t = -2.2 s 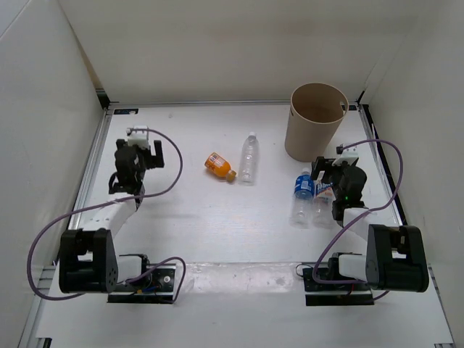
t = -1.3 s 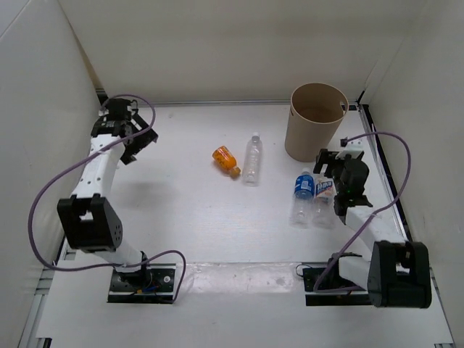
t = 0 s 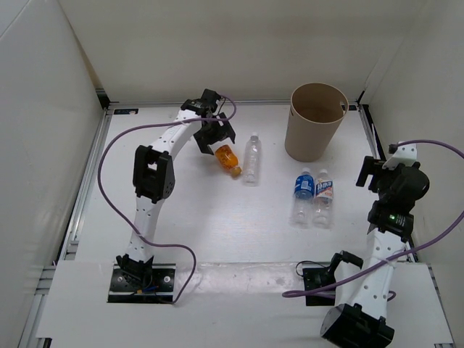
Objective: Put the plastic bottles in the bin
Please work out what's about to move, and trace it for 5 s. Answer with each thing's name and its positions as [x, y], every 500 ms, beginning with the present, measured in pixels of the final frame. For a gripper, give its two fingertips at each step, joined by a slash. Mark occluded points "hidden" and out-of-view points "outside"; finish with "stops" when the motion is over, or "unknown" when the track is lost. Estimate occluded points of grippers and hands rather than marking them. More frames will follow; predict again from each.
orange juice bottle: [228, 160] [225, 152] [229, 108] [263, 70] [298, 83] [303, 95] [305, 108] [316, 121] stops
robot's left gripper: [214, 154]/[233, 144] [220, 164]/[236, 154] [219, 117]/[229, 105] [252, 50]/[261, 38] [292, 73]/[309, 71] [292, 86]/[310, 85] [290, 90]/[312, 91] [286, 91]/[309, 92] [239, 94]/[262, 95] [250, 135]/[269, 137] [244, 151]/[263, 153]
robot's right gripper: [365, 168]/[393, 172] [366, 170]/[395, 175] [365, 173]/[393, 179] [369, 176]/[397, 183] [370, 182]/[399, 189] [369, 186]/[398, 193] [372, 188]/[401, 196] [372, 186]/[401, 194] [363, 179]/[392, 185] [362, 180]/[390, 185] [361, 183]/[389, 188]

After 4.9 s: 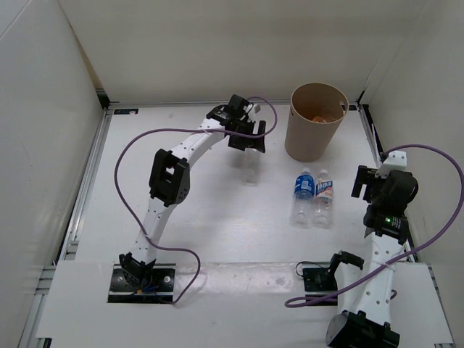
clear unlabelled bottle: [252, 159] [251, 159] [251, 141] [272, 90] [292, 48] [300, 64] [305, 82] [305, 105] [303, 130] stops
robot's left gripper: [246, 150]/[264, 152] [244, 157]/[263, 158] [246, 145]/[259, 144] [261, 40]/[273, 38] [287, 50]/[301, 50] [292, 62]/[305, 63] [300, 84]/[313, 87] [293, 85]/[314, 88] [255, 70]/[278, 73] [188, 125]/[211, 125] [172, 144]/[194, 140]
robot's right gripper: [361, 182]/[389, 187] [360, 186]/[388, 189] [358, 187]/[386, 189] [355, 186]/[383, 189] [353, 190]/[381, 192] [353, 193]/[381, 195] [353, 196]/[380, 197] [353, 196]/[380, 197] [345, 174]/[372, 173] [324, 181]/[344, 185] [321, 186]/[340, 195]

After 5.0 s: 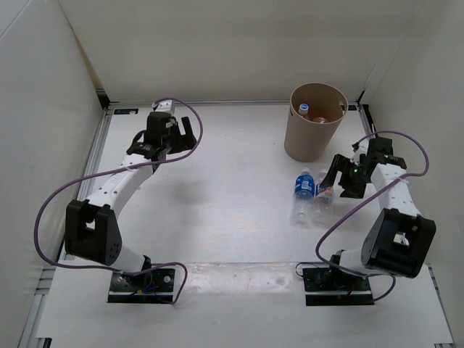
bottle with white and orange label: [323, 198] [323, 198] [323, 197] [328, 195] [354, 183] [359, 127] [355, 73] [333, 82] [311, 108] stops
bottle with blue label: [302, 197] [302, 197] [302, 197] [303, 197] [303, 197] [305, 195] [311, 199] [315, 204] [308, 203] [312, 205] [314, 205]
robot's left gripper: [172, 144]/[194, 140] [164, 153]/[185, 146] [164, 157]/[184, 149] [168, 159]/[187, 149] [172, 161]/[191, 151] [177, 158]/[197, 148] [176, 156]/[197, 147] [175, 155]/[196, 146] [175, 157]/[195, 148] [174, 161]/[195, 153] [172, 168]/[193, 160]
robot's right gripper: [321, 186]/[340, 195] [320, 191]/[338, 201] [320, 185]/[337, 193] [317, 187]/[331, 194] [343, 181]/[355, 190] [363, 119]/[374, 130] [356, 59]/[369, 66] [334, 65]/[351, 70] [355, 49]/[378, 54] [364, 77]/[388, 83] [320, 162]/[341, 164]

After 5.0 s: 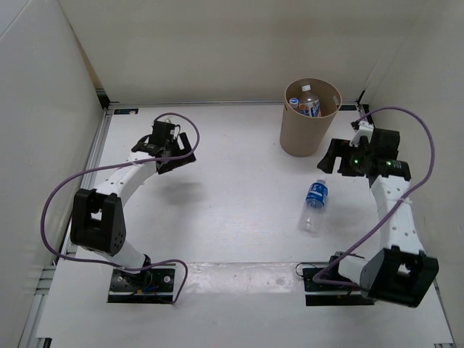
bottle with blue label: [314, 205] [309, 203] [310, 203] [315, 206] [317, 207] [314, 212] [311, 215] [306, 194] [301, 119] [335, 45] [329, 74]
robot's right gripper: [319, 165]/[339, 167] [311, 181]/[330, 186] [309, 192]/[328, 198] [310, 198]/[327, 202] [315, 205]/[328, 207] [312, 210]/[326, 212] [308, 216]/[320, 214] [298, 208]/[310, 205] [294, 127]/[307, 120] [327, 54]/[342, 53] [317, 78]/[337, 76]

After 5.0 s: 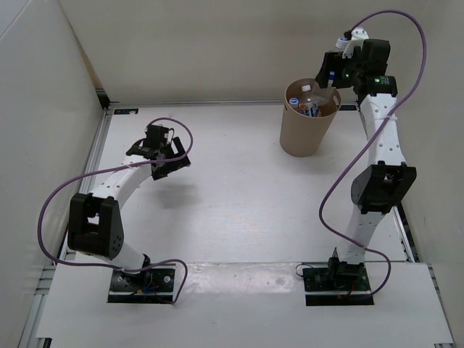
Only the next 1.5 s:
bottle with blue label: [330, 73] [315, 97] stops
robot's left gripper: [167, 174]/[187, 165] [166, 175]/[187, 165] [164, 176]/[185, 167] [150, 163]/[173, 156]
robot's right gripper: [317, 78]/[337, 76] [346, 55]/[373, 54] [358, 119]/[384, 122] [365, 131]/[392, 136]

